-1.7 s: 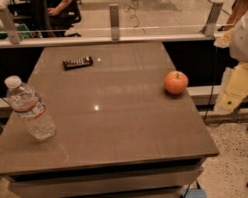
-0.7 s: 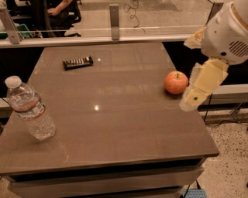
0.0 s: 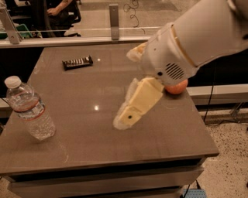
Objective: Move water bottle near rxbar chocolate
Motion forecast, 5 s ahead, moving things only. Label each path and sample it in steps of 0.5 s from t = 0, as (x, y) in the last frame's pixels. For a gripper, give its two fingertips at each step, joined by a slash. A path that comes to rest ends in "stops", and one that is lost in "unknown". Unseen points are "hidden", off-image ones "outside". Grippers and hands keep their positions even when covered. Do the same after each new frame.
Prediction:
clear plastic water bottle: (32, 110) (32, 110) (32, 110) (32, 110) (32, 110) (32, 110) (32, 110) (32, 111) (34, 114) (63, 94) (92, 74)
robot gripper: (117, 125)/(127, 55) (90, 139)/(105, 64) (75, 143)/(94, 69) (68, 142)/(90, 72) (52, 141)/(77, 76) (32, 140)/(62, 79) (15, 142)/(43, 86) (7, 141)/(29, 95) (13, 131)/(26, 106) (44, 108)/(54, 88) (76, 85)/(83, 71)

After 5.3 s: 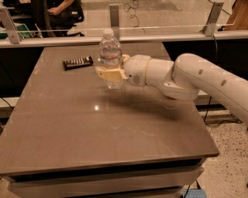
clear plastic water bottle: (112, 61) (109, 55) (107, 49) (103, 43) (94, 39) (89, 38) (91, 40) (95, 42) (96, 43) stops
robot gripper: (96, 69)/(102, 59) (94, 63)/(101, 54) (92, 58)/(99, 49) (88, 51)/(95, 43) (80, 47)/(87, 39) (76, 46)/(82, 38) (79, 48)/(85, 39) (83, 50)/(89, 41) (84, 50)/(90, 42) (85, 51)/(90, 42) (86, 54)/(94, 40)

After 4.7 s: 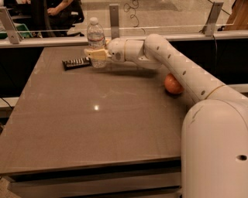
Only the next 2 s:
robot gripper: (85, 51)/(91, 42) (87, 55)/(95, 38) (90, 59)/(100, 34) (96, 59)/(109, 29) (111, 52)/(125, 19)

